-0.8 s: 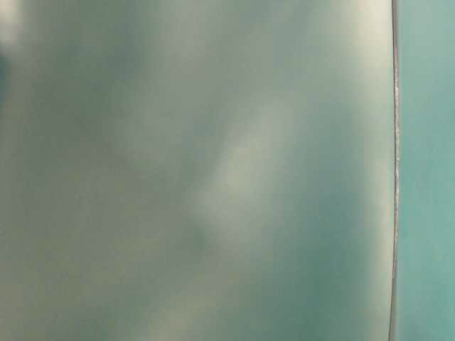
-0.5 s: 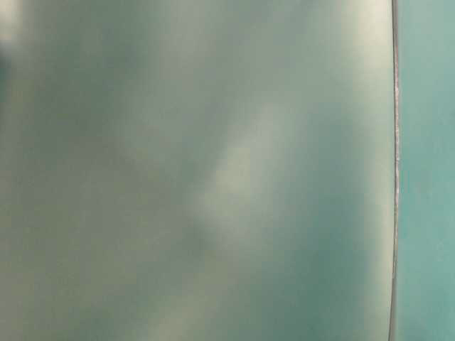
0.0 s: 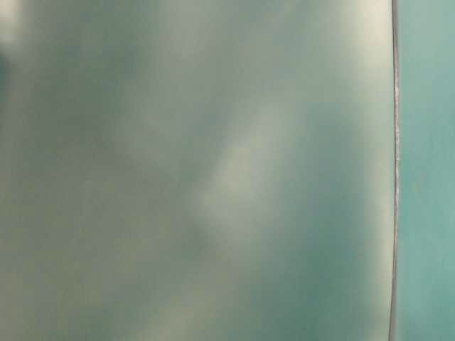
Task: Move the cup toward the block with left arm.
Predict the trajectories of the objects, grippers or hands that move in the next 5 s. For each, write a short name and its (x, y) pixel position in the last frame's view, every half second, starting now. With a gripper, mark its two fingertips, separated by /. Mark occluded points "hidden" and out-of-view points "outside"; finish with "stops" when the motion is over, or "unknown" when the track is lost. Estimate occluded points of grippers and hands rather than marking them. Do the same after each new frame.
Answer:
orange cup: hidden hidden hidden hidden hidden hidden hidden hidden hidden (431, 48) (380, 47)
black robot gripper: outside outside outside outside outside outside outside outside outside (454, 18)/(430, 48) (394, 10)/(379, 43)

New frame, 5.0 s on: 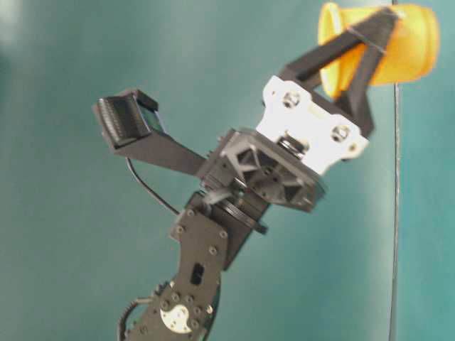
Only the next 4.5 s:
orange cup: (379, 47) (374, 32) (373, 36) (384, 32) (387, 30) stops
black robot gripper: (392, 10)/(378, 43) (390, 0)/(377, 25) (388, 2)/(375, 30) (400, 0)/(386, 25) (403, 0)/(389, 23) stops

